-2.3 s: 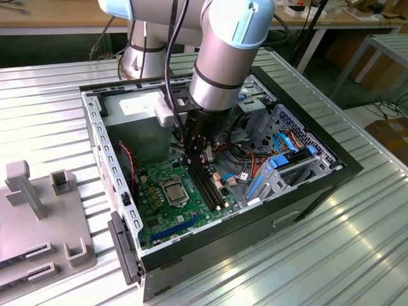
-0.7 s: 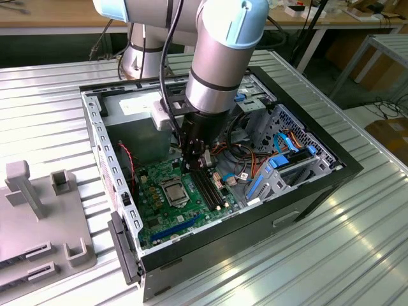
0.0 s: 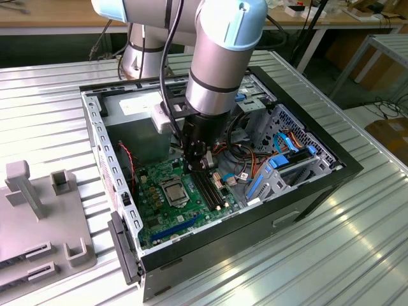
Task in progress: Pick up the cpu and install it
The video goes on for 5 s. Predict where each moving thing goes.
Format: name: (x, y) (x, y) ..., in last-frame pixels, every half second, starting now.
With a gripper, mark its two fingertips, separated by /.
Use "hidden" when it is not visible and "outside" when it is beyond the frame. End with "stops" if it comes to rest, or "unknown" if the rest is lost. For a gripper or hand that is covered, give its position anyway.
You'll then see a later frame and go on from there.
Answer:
gripper: (189, 172)/(189, 172) (189, 174)/(189, 174) (190, 176)/(190, 176) (191, 178)/(191, 178) (192, 181)/(192, 182) (192, 184)/(192, 185) (192, 186)/(192, 186) (192, 187)/(192, 187) (193, 189)/(193, 189) stops

